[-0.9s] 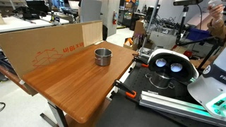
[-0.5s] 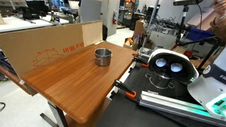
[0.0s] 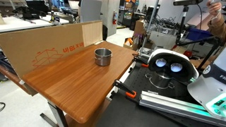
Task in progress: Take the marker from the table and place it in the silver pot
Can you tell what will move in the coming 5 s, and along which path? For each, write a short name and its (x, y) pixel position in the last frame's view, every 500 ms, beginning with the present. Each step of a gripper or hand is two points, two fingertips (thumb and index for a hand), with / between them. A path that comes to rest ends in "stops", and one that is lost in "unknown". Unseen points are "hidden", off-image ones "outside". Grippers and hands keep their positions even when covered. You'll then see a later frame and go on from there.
human hand holding controller: (211, 2)/(208, 4) (204, 12)/(200, 13) (198, 24)/(194, 25) (195, 34)/(192, 35) (196, 44)/(192, 45) (195, 50)/(191, 52) (197, 54)/(193, 56) (198, 57)/(194, 59) (200, 60)/(195, 62) (200, 62)/(196, 64) (200, 63)/(196, 65)
gripper: outside outside outside outside (112, 16)/(100, 9) (110, 26)/(98, 23) (110, 37)/(98, 37) (110, 43)/(99, 45) (107, 46)/(96, 48) (108, 47)/(98, 51) (106, 49)/(100, 51)

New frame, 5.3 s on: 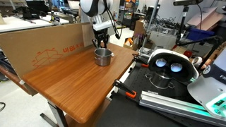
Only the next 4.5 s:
white marker with black cap: (108, 52) (106, 51) (104, 45) (103, 45) (102, 47) (102, 50) (101, 52) stops
human hand holding controller: (200, 64)/(196, 66) (200, 55)/(196, 58) (202, 46)/(198, 50) (205, 44)/(201, 47) (209, 43)/(204, 46) (210, 44)/(205, 46) (209, 42)/(204, 44) (207, 33)/(202, 34) (208, 42)/(203, 44) (209, 51)/(204, 53)
gripper: (106, 49)/(103, 50) (105, 49)/(102, 50) (101, 42)/(98, 43) (98, 32)/(95, 33) (96, 40)/(93, 40) (98, 45)/(95, 46) (103, 43)/(95, 46) (104, 36)/(94, 40) (109, 21)/(97, 22) (111, 22)/(99, 22)

